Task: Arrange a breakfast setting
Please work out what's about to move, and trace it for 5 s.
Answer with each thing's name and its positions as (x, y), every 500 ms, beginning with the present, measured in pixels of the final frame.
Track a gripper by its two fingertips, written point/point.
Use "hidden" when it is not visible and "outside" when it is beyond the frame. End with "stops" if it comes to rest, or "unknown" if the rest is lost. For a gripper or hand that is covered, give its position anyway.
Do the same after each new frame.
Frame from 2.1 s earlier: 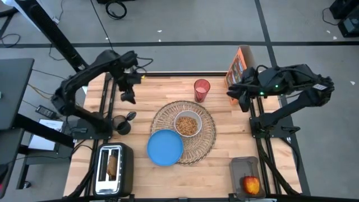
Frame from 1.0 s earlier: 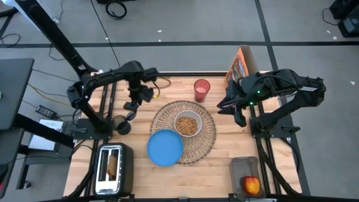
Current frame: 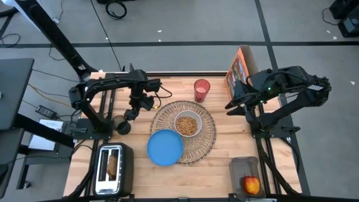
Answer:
metal spoon: (126, 122) (126, 122) (126, 122) (126, 122) (125, 122) (124, 123) (124, 122) (122, 120) (121, 113) (142, 98) (159, 107)
robot's left gripper: (137, 113)/(133, 120) (131, 116)/(128, 123) (132, 118)/(131, 122) (133, 118)/(131, 123) (132, 122)/(130, 126) (131, 124)/(130, 125) (129, 124)/(129, 124) (128, 122)/(127, 123) (127, 115)/(126, 115) (132, 101)/(131, 102) (159, 119)/(159, 120)
robot's right gripper: (226, 116)/(225, 110) (225, 115)/(224, 109) (223, 112)/(222, 106) (223, 112)/(222, 106) (223, 111)/(222, 106) (222, 111)/(221, 106) (222, 111)/(221, 106) (222, 111)/(221, 105) (215, 100)/(215, 94) (197, 108)/(196, 99) (191, 108)/(190, 101)

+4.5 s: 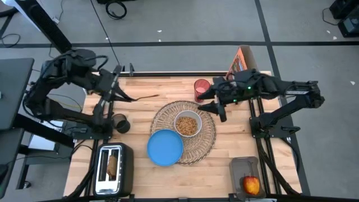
metal spoon: (142, 98) (159, 107) (177, 115) (195, 123) (197, 124) (199, 125) (207, 132) hidden hidden hidden (209, 129)
robot's left gripper: (132, 101)/(131, 102) (159, 119)/(159, 120) (174, 132)/(174, 133) (177, 134)/(176, 134) (177, 134)/(176, 134) (174, 129)/(167, 132) (149, 105)/(146, 115) (137, 96)/(137, 106) (140, 95)/(140, 105) stops
robot's right gripper: (197, 108)/(196, 99) (191, 108)/(190, 101) (182, 126)/(181, 120) (178, 132)/(177, 129) (178, 131)/(178, 130) (180, 126)/(180, 126) (199, 127)/(199, 127) (212, 129)/(212, 129) (214, 121)/(214, 121) (210, 118)/(210, 118) (208, 118)/(208, 118)

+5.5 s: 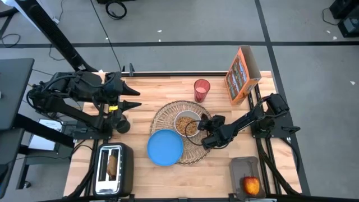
robot's right gripper: (207, 120)/(208, 121) (209, 120)/(211, 121) (205, 138)/(208, 136) (204, 132)/(207, 131) (204, 132)/(207, 131) (205, 132)/(206, 132) (209, 132)/(210, 132) (209, 132)/(210, 132) (208, 133)/(212, 133) (221, 128)/(223, 124) (222, 136)/(222, 131)

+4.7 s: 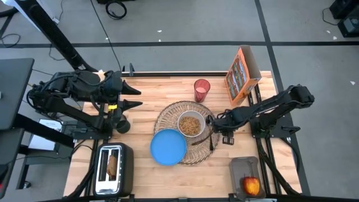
robot's left gripper: (142, 94)/(143, 103) (143, 93)/(144, 102) (143, 93)/(144, 102) (144, 90)/(145, 99) (146, 93)/(146, 101) (158, 123)/(157, 134) (167, 133)/(167, 144) stops
robot's right gripper: (224, 133)/(225, 128) (220, 136)/(220, 131) (220, 135)/(221, 130) (225, 136)/(224, 130) (246, 170)/(242, 162) (261, 195)/(257, 183) (258, 186)/(257, 175) (247, 179)/(254, 176) (248, 178)/(253, 176) (244, 179)/(249, 177) (244, 179)/(248, 176)

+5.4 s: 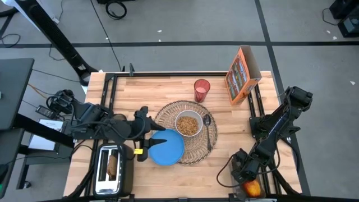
red and yellow apple: (252, 187) (252, 188) (253, 189) (252, 186) (246, 174) (231, 159) (200, 132) (175, 114) (167, 110) (164, 110) (164, 112)
robot's left gripper: (166, 130)/(166, 140) (166, 130)/(166, 140) (166, 129)/(166, 140) (165, 128)/(166, 138) (163, 124)/(163, 135) (160, 103)/(162, 112) (143, 80)/(147, 88) (125, 69)/(129, 76) stops
robot's right gripper: (243, 179)/(247, 177) (245, 180)/(247, 178) (245, 180)/(247, 178) (244, 178)/(245, 178) (244, 171)/(244, 171) (230, 154)/(230, 154) (201, 129)/(201, 129) (173, 107)/(173, 107) (162, 101)/(163, 101) (162, 106)/(162, 106) (162, 108)/(162, 108)

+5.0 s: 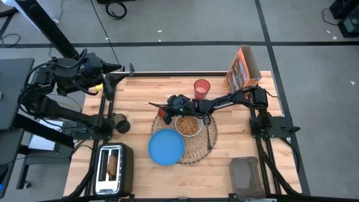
slice of toast: (112, 167) (112, 167) (112, 167) (112, 167) (112, 167) (112, 167) (112, 167) (112, 167) (113, 163) (114, 154) (131, 146)
robot's left gripper: (123, 66)/(128, 74) (124, 68)/(128, 75) (123, 68)/(128, 76) (126, 94)/(126, 102) (119, 137)/(121, 143) (108, 157)/(115, 160) (106, 163)/(113, 165) (109, 166)/(114, 167) (110, 166)/(112, 166) (99, 161)/(100, 162) (125, 141)/(126, 141)
robot's right gripper: (162, 108)/(162, 108) (162, 109)/(163, 107) (160, 108)/(162, 106) (160, 104)/(162, 101) (176, 112)/(177, 107) (198, 143)/(198, 138) (205, 152)/(205, 146) (204, 150)/(204, 145) (206, 147)/(206, 141) (210, 144)/(209, 139) (210, 146)/(210, 141)

